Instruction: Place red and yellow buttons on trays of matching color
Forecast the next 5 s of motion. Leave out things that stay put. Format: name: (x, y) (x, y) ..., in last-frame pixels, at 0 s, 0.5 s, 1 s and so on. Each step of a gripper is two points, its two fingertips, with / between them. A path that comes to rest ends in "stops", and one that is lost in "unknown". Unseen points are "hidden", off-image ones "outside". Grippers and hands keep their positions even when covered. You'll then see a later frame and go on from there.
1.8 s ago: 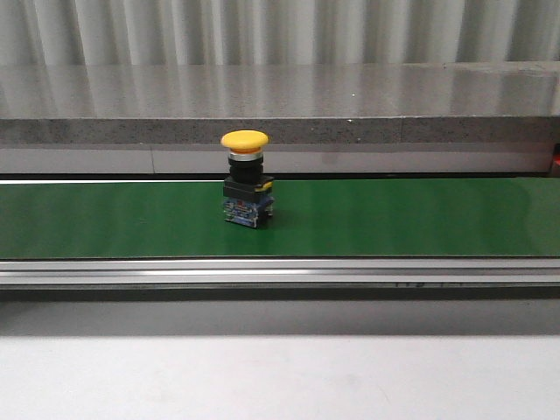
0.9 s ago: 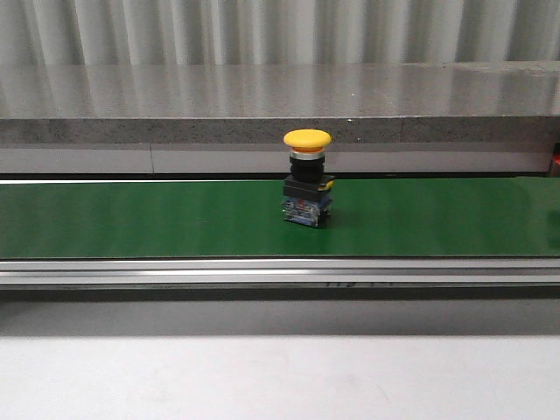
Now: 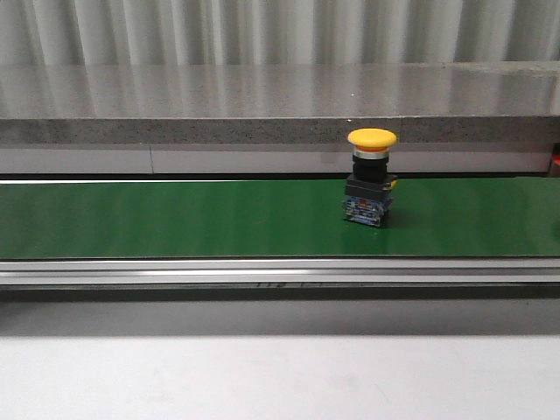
yellow push button: (370, 178) (405, 178) (441, 177) (478, 177) (513, 177) (546, 178) hidden hidden hidden hidden hidden

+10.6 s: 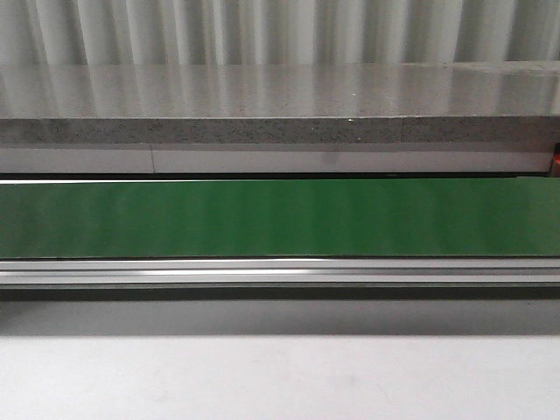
red push button: hidden hidden hidden hidden hidden hidden hidden hidden (19, 178) (38, 178) (69, 178)

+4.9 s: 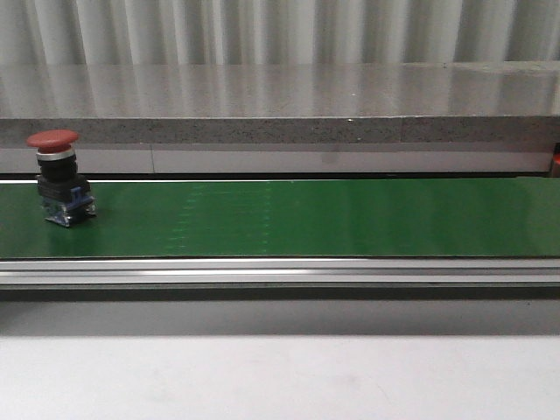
red push button: (62, 178) (95, 178) (130, 178) (165, 178) (197, 177) (230, 177) (263, 177) (295, 176) (329, 176) (363, 176) (397, 175)
yellow push button: hidden hidden hidden hidden hidden hidden hidden hidden (8, 185) (30, 180) (61, 180)

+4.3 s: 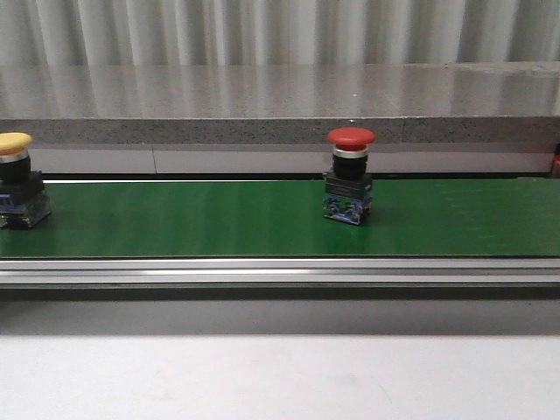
red push button: (349, 176) (383, 176) (418, 175) (454, 175) (491, 174) (528, 174) (549, 126) hidden hidden hidden hidden
yellow push button: (17, 180) (49, 180) (80, 180) (115, 179) (150, 179) (186, 179) (220, 179) (252, 178) (286, 178) (323, 178) (360, 178)
black robot gripper: outside outside outside outside (549, 162)/(558, 159) (500, 171)/(557, 159) (534, 129)/(558, 126) outside outside outside outside

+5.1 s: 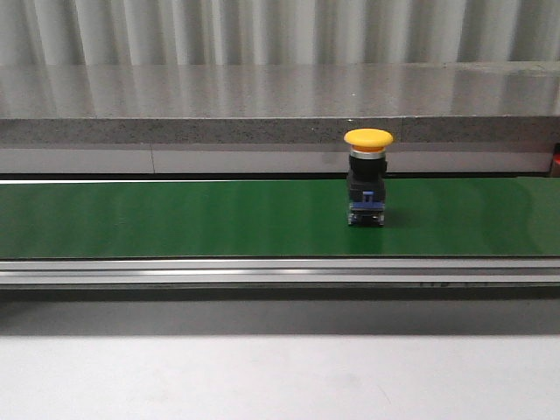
yellow push button: (367, 178) (399, 177) (433, 176) (469, 176) (504, 176) (537, 176) hidden hidden hidden hidden hidden
black robot gripper: outside outside outside outside (535, 145)/(558, 140) (517, 170)/(558, 162) outside outside outside outside outside

